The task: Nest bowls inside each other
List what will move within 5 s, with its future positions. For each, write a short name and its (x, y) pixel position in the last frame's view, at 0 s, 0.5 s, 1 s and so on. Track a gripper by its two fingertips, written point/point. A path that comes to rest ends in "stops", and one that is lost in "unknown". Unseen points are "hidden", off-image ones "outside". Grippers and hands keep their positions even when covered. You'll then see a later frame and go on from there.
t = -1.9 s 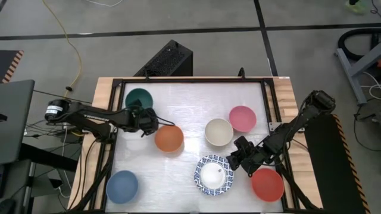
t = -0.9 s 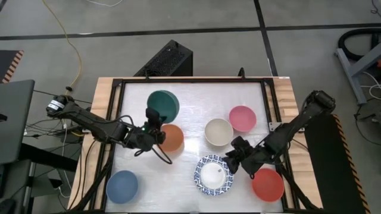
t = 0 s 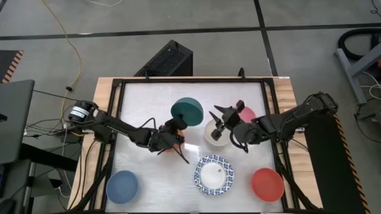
teal bowl: (187, 112) (188, 103) (188, 102) (188, 102) (189, 102) (193, 106) (195, 105) (198, 113) (205, 142) (211, 167) (212, 174)
robot's left gripper: (183, 114)/(183, 114) (184, 106)/(184, 106) (184, 105)/(184, 105) (184, 105)/(184, 105) (185, 106)/(185, 106) (190, 111)/(188, 112) (190, 116)/(187, 117) (182, 117)/(183, 122) (156, 113)/(159, 125) (150, 120)/(150, 132) (150, 121)/(149, 133)
robot's right gripper: (209, 113)/(214, 107) (202, 107)/(208, 102) (198, 103)/(207, 96) (199, 100)/(206, 94) (202, 98)/(203, 98) (204, 100)/(204, 100) (204, 98)/(204, 98) (207, 97)/(207, 96) (212, 133)/(212, 133) (218, 157)/(218, 157) (219, 163)/(219, 163)

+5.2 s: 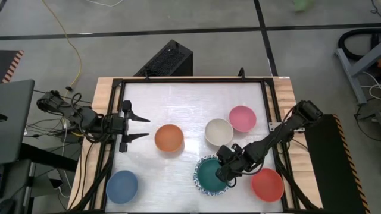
blue bowl: (122, 187) (122, 187) (122, 187) (122, 187) (122, 187) (122, 187) (122, 187) (122, 187) (121, 187) (125, 183) (138, 173)
robot's left gripper: (150, 121)/(149, 133) (150, 122)/(150, 134) (151, 123)/(150, 134) (154, 132)/(153, 142) (147, 153)/(142, 163) (144, 158)/(139, 167) (136, 160)/(132, 169) (130, 167)/(126, 176) (129, 169)/(126, 176) (129, 170)/(129, 170) (140, 153)/(140, 153)
robot's right gripper: (219, 164)/(219, 163) (221, 163)/(222, 161) (220, 165)/(223, 160) (217, 165)/(221, 159) (217, 168)/(220, 162) (216, 171)/(221, 163) (218, 168)/(222, 160) (218, 167)/(222, 159) (217, 168)/(221, 159) (217, 167)/(221, 158) (213, 158)/(218, 150)

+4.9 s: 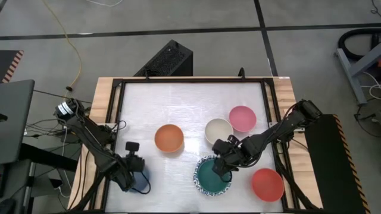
blue bowl: (135, 177) (153, 156) (165, 132) (168, 119) (183, 118) (199, 116) (193, 97) (190, 87) (188, 78) (186, 74) (187, 75)
robot's left gripper: (138, 157)/(138, 157) (151, 144)/(151, 144) (156, 123)/(156, 123) (157, 108)/(157, 108) (184, 122)/(184, 122) (191, 98)/(191, 98) (184, 86)/(184, 86) (174, 74)/(174, 74) (174, 68)/(174, 68) stops
robot's right gripper: (214, 160)/(218, 152) (208, 150)/(214, 142) (204, 130)/(212, 122) (203, 129)/(212, 121) (203, 130)/(211, 122) (210, 136)/(219, 128) (207, 115)/(217, 109) (208, 101)/(218, 97) (194, 95)/(203, 88) (191, 80)/(200, 73) (195, 77)/(201, 73)

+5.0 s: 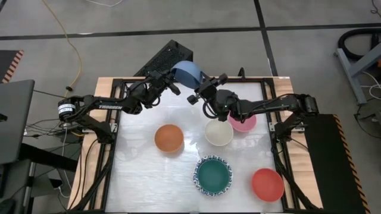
blue bowl: (187, 75) (193, 75) (192, 80) (196, 77) (211, 77) (214, 111) (223, 140) (217, 160) (215, 171) (214, 174) (214, 174)
robot's left gripper: (176, 67)/(176, 67) (180, 73)/(182, 75) (179, 75)/(186, 84) (176, 72)/(184, 82) (170, 86)/(174, 98) (154, 109)/(151, 122) (148, 121)/(142, 133) (150, 138)/(142, 150) (150, 145)/(142, 157) (148, 149)/(140, 161) (148, 149)/(141, 162)
robot's right gripper: (195, 77)/(201, 73) (204, 73)/(204, 73) (203, 72)/(203, 71) (208, 67)/(208, 67) (218, 73)/(218, 73) (219, 102)/(219, 102) (227, 131)/(227, 131) (222, 153)/(222, 153) (220, 161)/(220, 160) stops

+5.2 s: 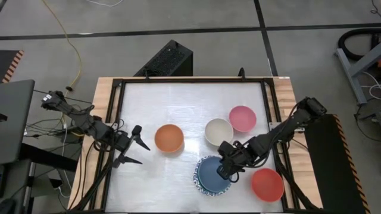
robot's left gripper: (150, 151)/(143, 163) (150, 151)/(143, 163) (150, 151)/(143, 163) (150, 151)/(143, 163) (153, 147)/(148, 159) (156, 148)/(152, 160) stops
robot's right gripper: (221, 163)/(221, 163) (220, 162)/(220, 162) (219, 166)/(219, 165) (219, 168)/(221, 166) (218, 171)/(222, 165) (218, 171)/(222, 165) (220, 169)/(224, 163) (222, 167)/(226, 160) (226, 169)/(231, 163) (225, 169)/(229, 163) (223, 162)/(228, 156)

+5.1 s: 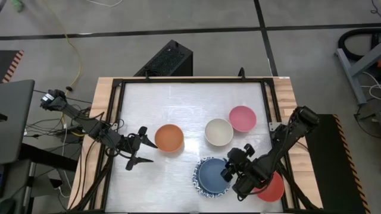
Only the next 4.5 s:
orange bowl: (169, 139) (169, 139) (169, 139) (169, 139) (169, 139) (166, 139) (166, 136) (168, 122) (169, 116) (170, 107)
robot's left gripper: (158, 148)/(154, 161) (158, 148)/(154, 161) (159, 146)/(156, 159) (162, 128)/(164, 139) (162, 123)/(164, 132) (163, 128)/(165, 135) (166, 127)/(166, 128) (163, 106)/(163, 106) (162, 101)/(162, 101) (163, 93)/(163, 93)
robot's right gripper: (224, 159)/(229, 153) (223, 156)/(228, 152) (222, 155)/(227, 151) (222, 153)/(227, 148) (222, 153)/(227, 148) (221, 154)/(226, 149) (221, 154)/(225, 149) (210, 137)/(216, 133) (200, 121)/(206, 118) (201, 120)/(207, 116)

